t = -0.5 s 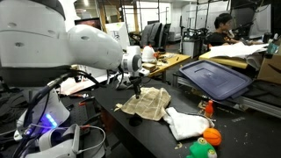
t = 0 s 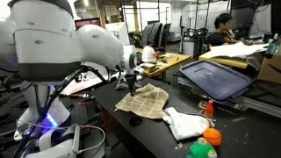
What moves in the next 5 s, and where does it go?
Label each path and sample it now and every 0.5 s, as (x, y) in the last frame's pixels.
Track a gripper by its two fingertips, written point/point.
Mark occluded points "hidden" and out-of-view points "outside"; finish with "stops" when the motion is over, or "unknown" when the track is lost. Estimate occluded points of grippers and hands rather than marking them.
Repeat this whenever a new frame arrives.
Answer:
beige checkered towel: (143, 101) (141, 101) (138, 100) (137, 100) (137, 100) (138, 100) (142, 100) (150, 99) (152, 99) stops
gripper: (132, 95)/(132, 95) (125, 93)/(125, 93) (122, 91)/(122, 91) (136, 90)/(136, 90) (153, 94)/(153, 94) (157, 97)/(157, 97) (163, 98)/(163, 98) (172, 99)/(172, 99) (172, 95)/(172, 95) (154, 79)/(151, 76) (129, 55)/(122, 53)

